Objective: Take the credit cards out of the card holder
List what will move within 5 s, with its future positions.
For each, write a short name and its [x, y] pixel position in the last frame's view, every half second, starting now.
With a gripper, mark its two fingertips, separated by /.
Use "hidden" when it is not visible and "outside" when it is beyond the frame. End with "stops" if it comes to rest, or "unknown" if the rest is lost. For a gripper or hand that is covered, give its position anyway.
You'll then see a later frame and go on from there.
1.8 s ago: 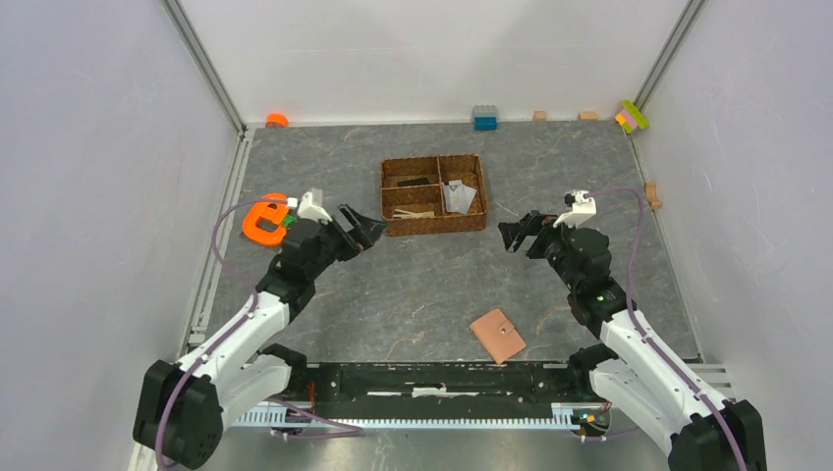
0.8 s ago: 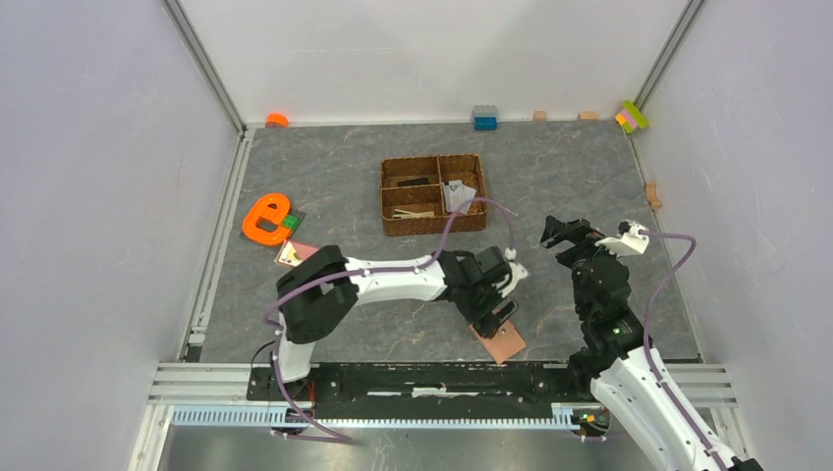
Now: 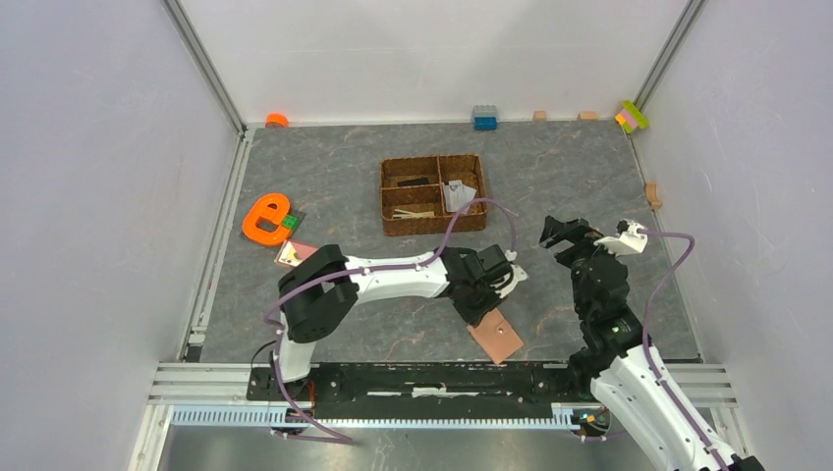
tan leather card holder: [495, 336] [455, 274] [453, 271] [451, 269] [449, 269] [448, 269] [447, 268] [442, 271] [433, 274] stops
robot's left gripper: [476, 322]/[476, 322] [436, 273]/[436, 273] [431, 269]/[431, 269] [432, 269]/[432, 269] [428, 269]/[428, 269] [418, 267]/[427, 270] [423, 279]/[423, 279] [420, 271]/[420, 271] [413, 262]/[413, 262] [410, 265]/[421, 265] [415, 267]/[424, 267]
robot's right gripper: [549, 216]/[579, 233] [505, 226]/[534, 228] [465, 248]/[488, 241] [474, 243]/[482, 241] [460, 252]/[466, 249] [468, 250]/[470, 249] [469, 254]/[469, 254] [459, 265]/[459, 265] [449, 268]/[465, 260] [435, 273]/[462, 258] [437, 270]/[461, 257]

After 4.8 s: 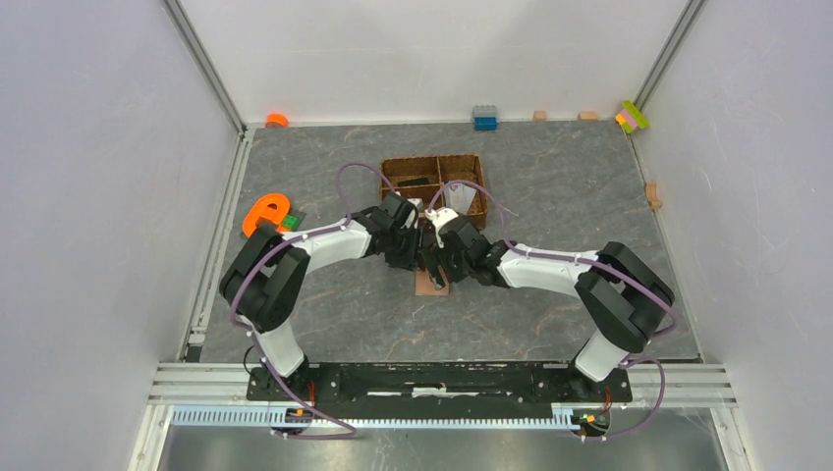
robot's right gripper: [434, 276]/[459, 261] [442, 266]/[462, 257] [464, 254]/[481, 248] [437, 259]/[457, 247] [439, 261]/[453, 253] [448, 256]/[452, 254] [461, 253]/[461, 253] [479, 246]/[479, 246] [447, 254]/[474, 242] [453, 253]/[464, 247] [462, 247]/[462, 247]

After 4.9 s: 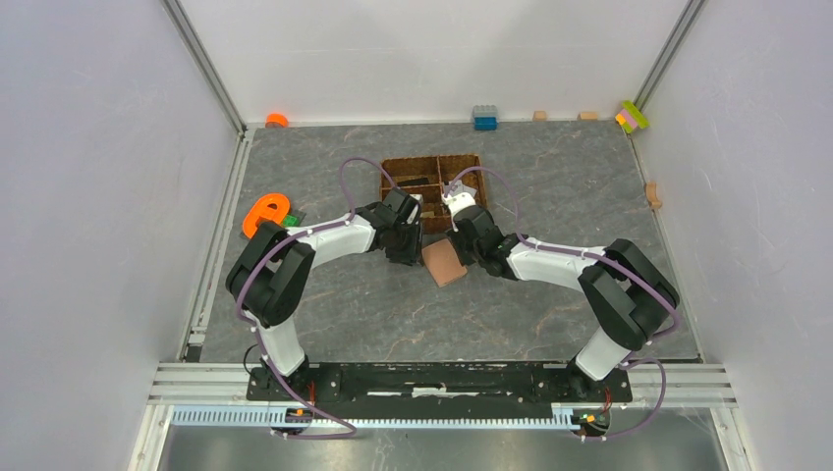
tan leather card holder: [444, 263] [441, 262] [437, 263] [432, 264] [430, 264] [427, 262] [427, 261] [429, 261] stops
robot's left gripper: [413, 263]/[422, 264] [413, 264]/[424, 265] [417, 256]/[440, 259] [417, 264]/[431, 265] [421, 263]/[421, 263] [413, 263]/[413, 263] [416, 259]/[416, 259] [418, 260]/[418, 260] [416, 260]/[424, 260] [415, 260]/[432, 260] [420, 263]/[435, 264]
robot's right gripper: [463, 247]/[463, 247] [455, 244]/[455, 244] [450, 251]/[450, 251] [449, 250]/[449, 250] [451, 249]/[451, 249] [450, 250]/[452, 249] [443, 258]/[467, 246] [441, 265]/[463, 254] [444, 263]/[451, 259] stops

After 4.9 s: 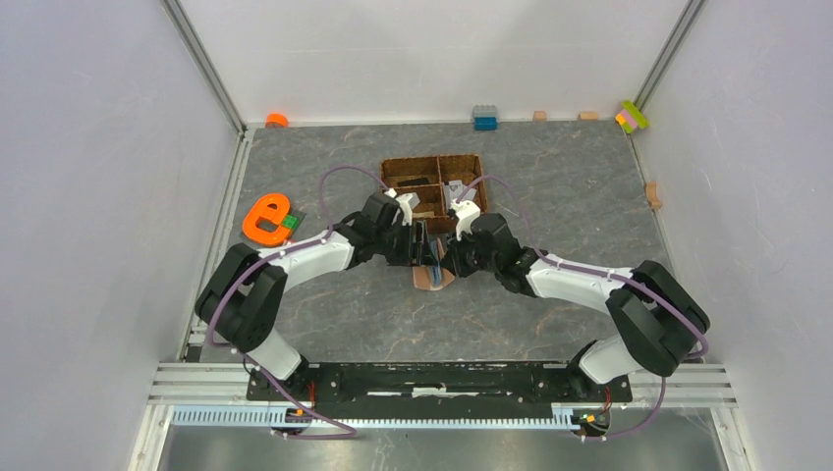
robot's right gripper: [442, 262]/[445, 260] [443, 263]/[446, 261] [435, 264]/[446, 258] [434, 267]/[446, 260] [439, 262]/[446, 258] [442, 264]/[449, 261] [440, 264]/[447, 261] [430, 271]/[449, 261] [425, 274]/[447, 260] stops

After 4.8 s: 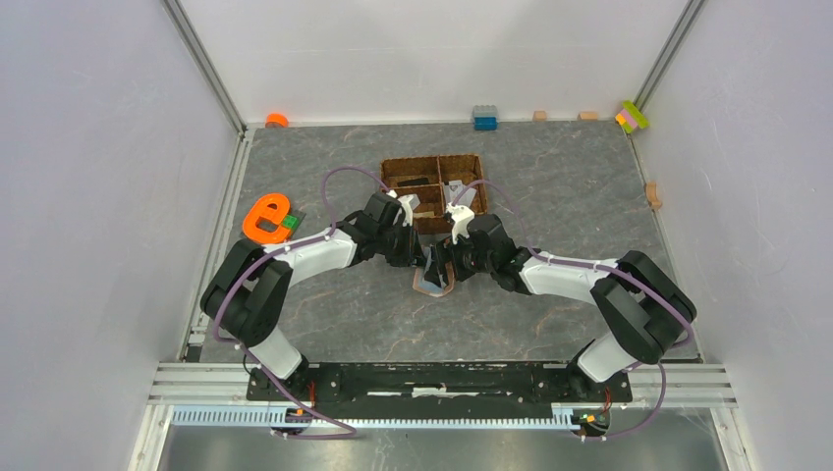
robot's right gripper: [426, 276]/[449, 263] [425, 277]/[446, 265] [428, 275]/[442, 267] [430, 265]/[445, 257] [434, 256]/[439, 254] [441, 256]/[445, 255] [444, 254]/[447, 253] [444, 254]/[446, 253] [436, 262]/[450, 255] stops

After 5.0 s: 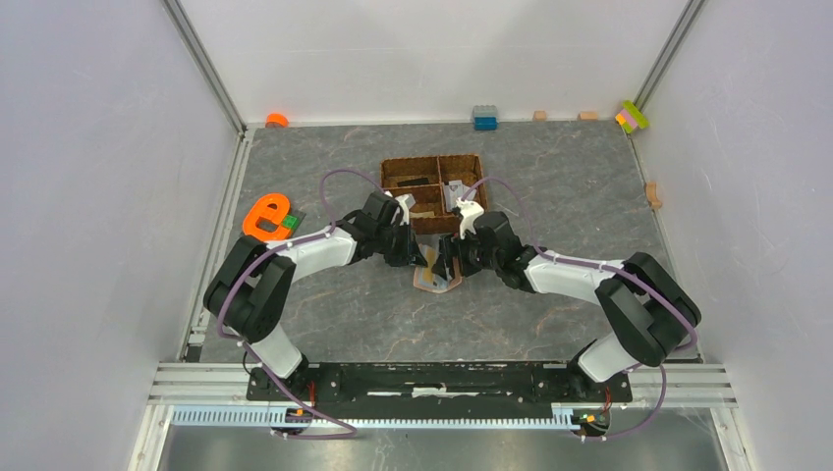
tan leather card holder: [436, 267] [436, 264] [433, 265] [433, 263] [430, 259] [429, 254] [429, 252] stops
robot's left gripper: [424, 264]/[424, 264] [421, 260]/[421, 260] [416, 261]/[416, 261] [416, 260]/[416, 260] [387, 246]/[404, 243] [392, 240]/[403, 240] [424, 250]/[429, 251] [428, 247]/[437, 249] [432, 242]/[437, 244] stops
robot's right gripper: [435, 267]/[457, 258] [452, 257]/[470, 252] [447, 264]/[456, 262] [446, 270]/[447, 270] [448, 262]/[448, 262] [448, 258]/[449, 258] stops

